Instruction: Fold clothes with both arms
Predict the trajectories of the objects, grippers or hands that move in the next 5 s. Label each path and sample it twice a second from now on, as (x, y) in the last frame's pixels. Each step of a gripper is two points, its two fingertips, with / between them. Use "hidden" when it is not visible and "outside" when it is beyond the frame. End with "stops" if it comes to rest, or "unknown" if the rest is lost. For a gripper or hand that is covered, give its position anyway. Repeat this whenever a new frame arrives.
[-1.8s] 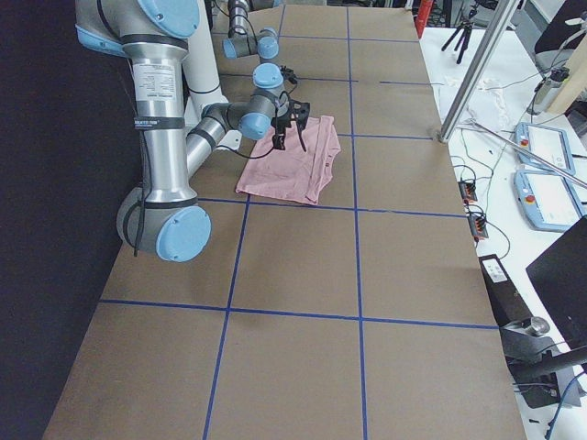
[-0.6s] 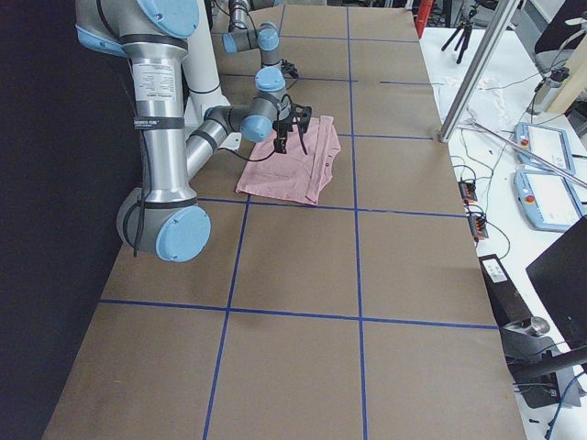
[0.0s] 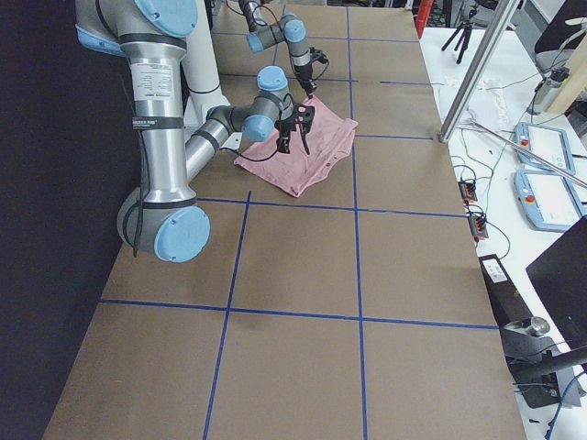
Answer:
pink shirt: (299, 147) (323, 131) (332, 131) (342, 130) stops
robot's left gripper: (310, 99)/(310, 99) (353, 92)/(354, 92) (386, 103)/(386, 103) (395, 103)/(396, 103) (397, 97)/(400, 101) (369, 88)/(375, 95) (323, 86)/(332, 92) (297, 97)/(307, 104) (293, 98)/(304, 106) (291, 99)/(301, 107) (294, 103)/(297, 106)
robot's right gripper: (294, 132)/(288, 152) (298, 132)/(291, 152) (301, 131)/(294, 152) (303, 128)/(297, 148) stops

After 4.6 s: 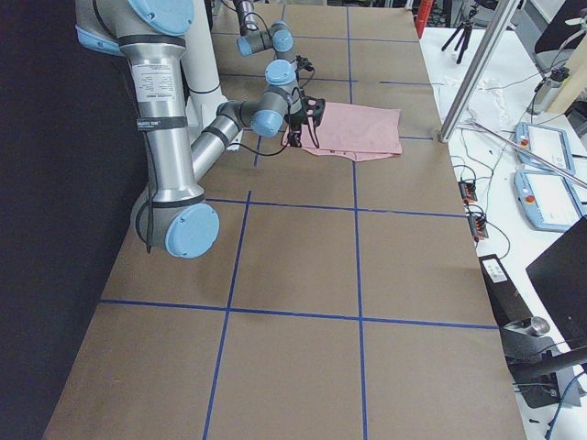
robot's right gripper: (306, 125)/(300, 146) (306, 126)/(300, 147) (305, 126)/(299, 146) (301, 120)/(290, 138) (300, 118)/(287, 132) (302, 126)/(289, 138) (299, 133)/(286, 144) (297, 136)/(284, 147) (296, 138)/(284, 149) (295, 140)/(285, 148) (293, 141)/(288, 146)

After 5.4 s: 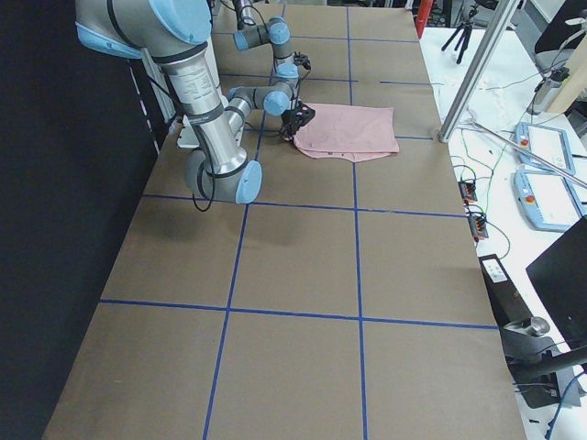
pink shirt: (343, 130) (337, 131) (330, 132) (329, 133) (333, 134) (337, 135) (345, 137) (350, 137) (352, 136) stops
robot's left gripper: (293, 102)/(293, 103) (292, 101)/(293, 101) (283, 98)/(284, 99) (275, 99)/(275, 99) (290, 94)/(290, 94) (303, 97)/(303, 97) (329, 98)/(329, 98) (370, 88)/(373, 89) (371, 83)/(382, 87) (372, 70)/(380, 74) (377, 20)/(379, 27)
robot's right gripper: (292, 142)/(291, 143) (292, 138)/(292, 139) (281, 135)/(281, 136) (280, 133)/(279, 133) (296, 131)/(295, 132) (311, 130)/(310, 131) (341, 131)/(340, 132) (376, 137)/(374, 141) (397, 135)/(387, 150) (414, 145)/(407, 164) (426, 189)/(431, 212)

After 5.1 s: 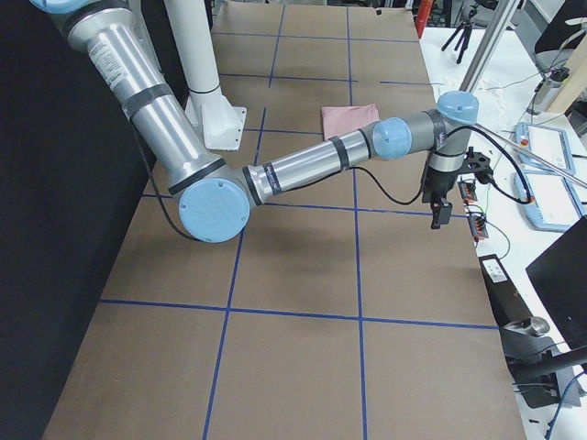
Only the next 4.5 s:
robot's left gripper: (378, 8)/(379, 17) outside outside outside outside outside outside outside/(326, 2) stops
robot's right gripper: (425, 203)/(434, 227) (389, 256)/(402, 290) (344, 259)/(356, 292) (338, 263)/(345, 296) (341, 283)/(344, 316) (339, 285)/(341, 318) (333, 276)/(332, 308) stops

